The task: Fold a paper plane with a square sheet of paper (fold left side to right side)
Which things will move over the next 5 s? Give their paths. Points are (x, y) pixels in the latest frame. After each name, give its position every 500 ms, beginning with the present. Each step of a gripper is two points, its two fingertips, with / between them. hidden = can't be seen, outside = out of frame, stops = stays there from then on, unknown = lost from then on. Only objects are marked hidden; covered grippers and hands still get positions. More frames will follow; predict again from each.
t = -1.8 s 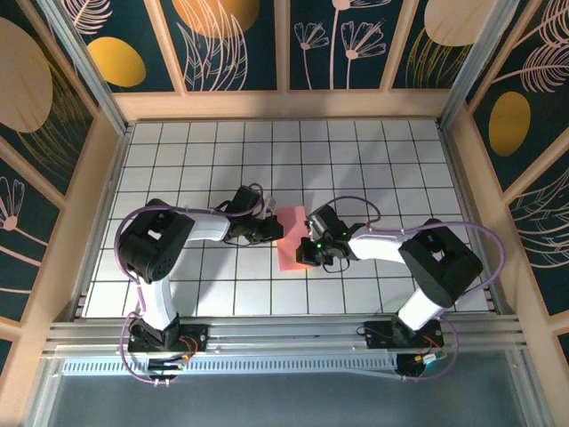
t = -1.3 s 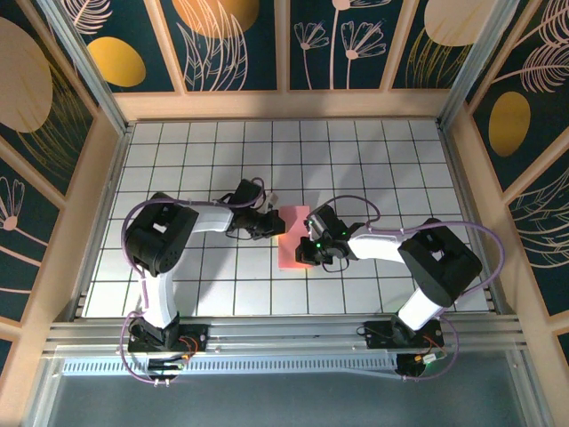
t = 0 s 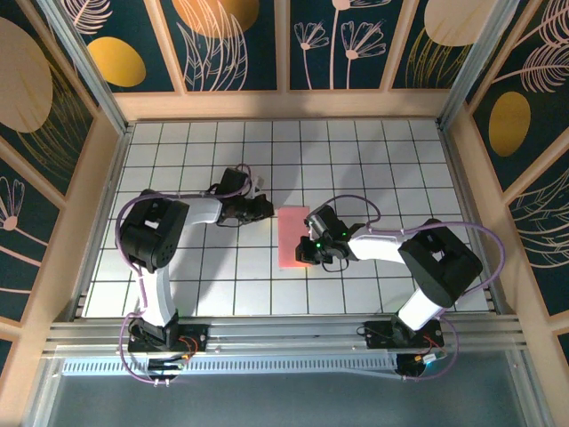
robot's left gripper: (274, 213)/(274, 213) (283, 217)/(283, 217) (282, 210)/(282, 210) (271, 208)/(271, 208) (282, 236)/(282, 236) stops
robot's right gripper: (299, 259)/(299, 259) (299, 259)/(299, 259) (299, 259)/(299, 259) (299, 259)/(299, 259) (299, 259)/(299, 259) (298, 258)/(299, 258) (309, 241)/(317, 243) (311, 262)/(319, 266) (306, 259)/(313, 263) (304, 252)/(310, 255) (306, 241)/(311, 244)

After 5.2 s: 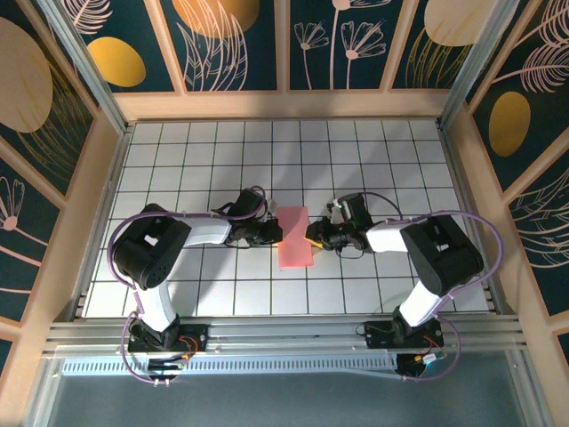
robot's left gripper: (281, 238)/(281, 238) (279, 238)/(280, 238) (278, 225)/(288, 228) (299, 249)/(314, 262) (299, 250)/(311, 261) (305, 255)/(305, 255) (304, 245)/(304, 245) (303, 247)/(303, 247) (302, 250)/(302, 250) (297, 249)/(297, 249) (286, 247)/(286, 247)
robot's right gripper: (305, 236)/(309, 240) (306, 238)/(307, 239) (306, 235)/(307, 235) (307, 235)/(307, 235) (307, 235)/(307, 235) (307, 230)/(309, 232) (326, 214)/(331, 217) (319, 260)/(320, 260) (309, 261)/(309, 261) stops

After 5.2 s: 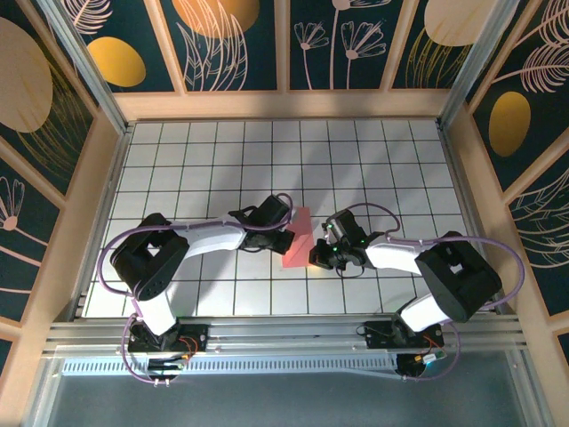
robot's left gripper: (287, 243)/(287, 243) (285, 240)/(285, 240) (283, 240)/(283, 240) (284, 240)/(284, 240) (284, 241)/(284, 241) (284, 241)/(284, 241) (284, 241)/(284, 241) (284, 241)/(284, 241) (284, 241)/(284, 241) (284, 241)/(284, 241) (280, 222)/(287, 225)
robot's right gripper: (310, 262)/(310, 262) (310, 262)/(310, 262) (310, 262)/(310, 262) (310, 262)/(310, 262) (310, 262)/(310, 262) (305, 246)/(306, 246) (296, 243)/(297, 243) (294, 243)/(294, 243) (297, 246)/(297, 246) stops

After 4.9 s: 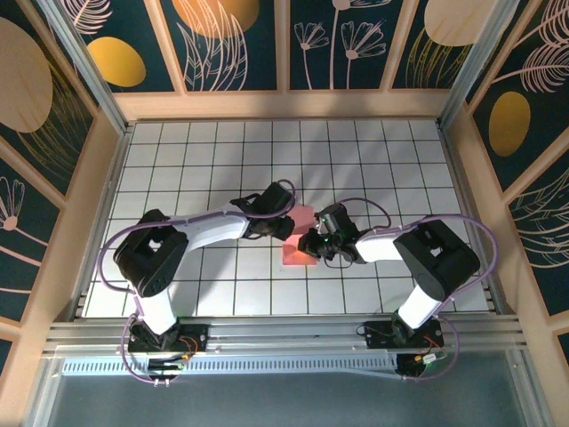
robot's left gripper: (280, 225)/(287, 228) (287, 244)/(288, 244) (292, 256)/(292, 256) (291, 260)/(291, 260) (290, 259)/(290, 259) (289, 261)/(289, 261) (288, 264)/(288, 264) (283, 268)/(283, 268) (291, 258)/(291, 258) stops

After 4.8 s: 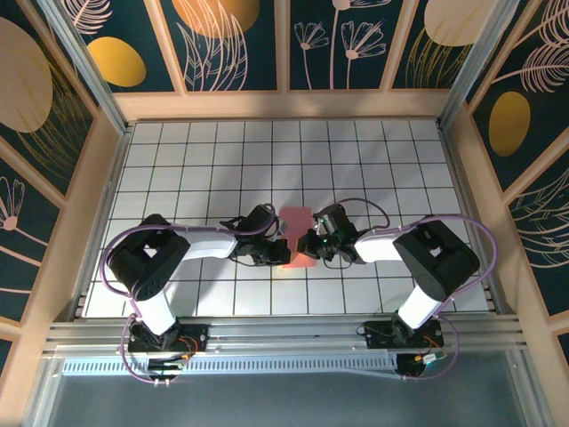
robot's left gripper: (288, 262)/(288, 262) (288, 261)/(288, 261) (288, 262)/(288, 262) (288, 261)/(288, 261) (287, 261)/(287, 261) (287, 261)/(287, 261) (287, 261)/(287, 261) (290, 257)/(290, 257) (297, 250)/(298, 250) (296, 252)/(296, 252) (291, 259)/(291, 259)
robot's right gripper: (297, 249)/(298, 249) (298, 246)/(298, 246) (293, 249)/(293, 249) (299, 244)/(299, 244) (315, 232)/(315, 233) (312, 229)/(313, 229) (302, 243)/(302, 243) stops

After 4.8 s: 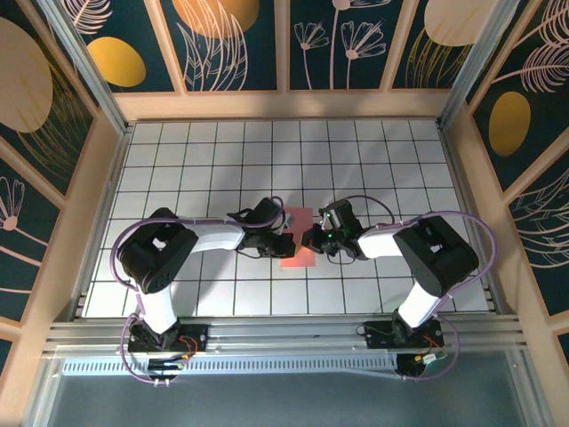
robot's left gripper: (293, 255)/(293, 255) (287, 264)/(287, 264) (277, 263)/(277, 263) (270, 236)/(278, 235) (279, 232)/(288, 231) (286, 235)/(286, 235) (281, 232)/(281, 232) (280, 233)/(280, 233) (277, 237)/(277, 237) (277, 238)/(277, 237) (261, 222)/(276, 218)
robot's right gripper: (302, 244)/(302, 244) (302, 243)/(302, 243) (302, 243)/(302, 243) (307, 216)/(319, 222) (318, 222)/(332, 232) (318, 222)/(331, 231) (304, 231)/(314, 238) (292, 226)/(301, 232) (290, 228)/(297, 232) (290, 228)/(292, 230) (294, 223)/(294, 223)

